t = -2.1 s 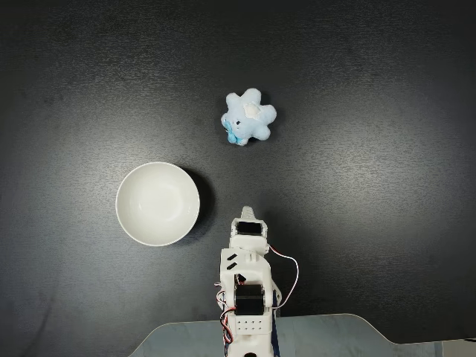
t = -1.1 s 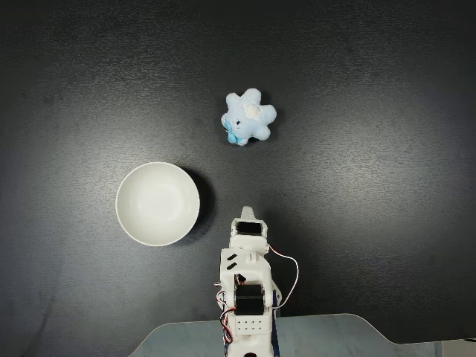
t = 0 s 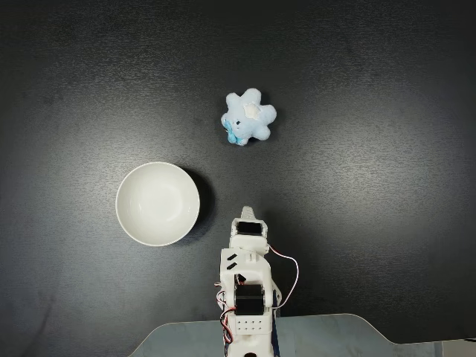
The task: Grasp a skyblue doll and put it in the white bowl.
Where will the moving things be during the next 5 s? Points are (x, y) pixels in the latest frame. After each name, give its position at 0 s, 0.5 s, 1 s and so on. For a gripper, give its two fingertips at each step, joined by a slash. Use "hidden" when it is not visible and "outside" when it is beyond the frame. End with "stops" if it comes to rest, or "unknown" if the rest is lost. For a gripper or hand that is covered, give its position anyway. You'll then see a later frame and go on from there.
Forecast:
white robot gripper: (248, 208)/(248, 211) (247, 198)/(247, 202) (246, 188)/(246, 192) (246, 156)/(246, 161) (248, 95)/(248, 103) (247, 113)/(247, 119) (251, 125)/(251, 131) (281, 122)/(282, 132) (277, 111)/(283, 135) (261, 87)/(280, 137) (232, 89)/(261, 138)

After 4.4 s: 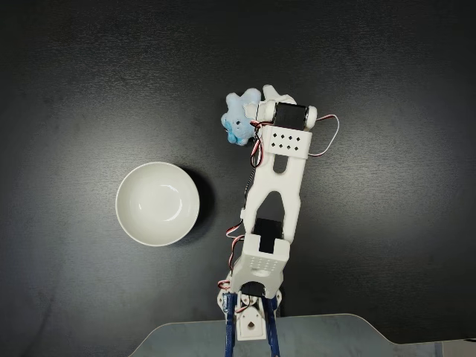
sky-blue plush doll: (248, 117) (248, 117) (248, 117) (249, 117) (250, 117) (253, 116) (259, 114) (221, 126) (145, 169) (131, 207) (140, 210)
white robot gripper: (267, 87)/(284, 137) (238, 88)/(265, 137) (238, 98)/(260, 148) (236, 93)/(261, 145) (235, 94)/(260, 144) (242, 95)/(260, 138) (254, 94)/(261, 129) (217, 111)/(224, 136) (135, 163)/(155, 178) (121, 203)/(143, 213) (129, 207)/(151, 216)

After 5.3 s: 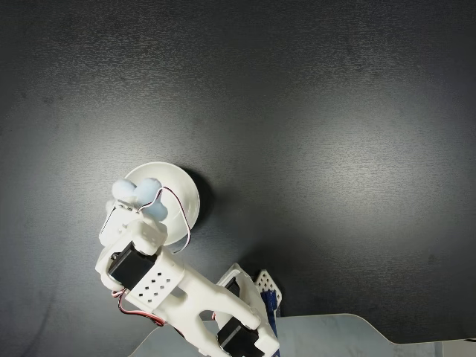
sky-blue plush doll: (138, 208) (138, 208) (135, 200) (150, 197) (160, 197) stops
white robot gripper: (126, 205)/(150, 214) (125, 204)/(150, 214) (102, 196)/(150, 214) (93, 189)/(150, 215) (143, 177)/(182, 205) (230, 160)/(236, 188) (247, 175)/(247, 201) (247, 195)/(248, 217) (247, 201)/(248, 215) (248, 206)/(248, 213) (248, 208)/(248, 213)

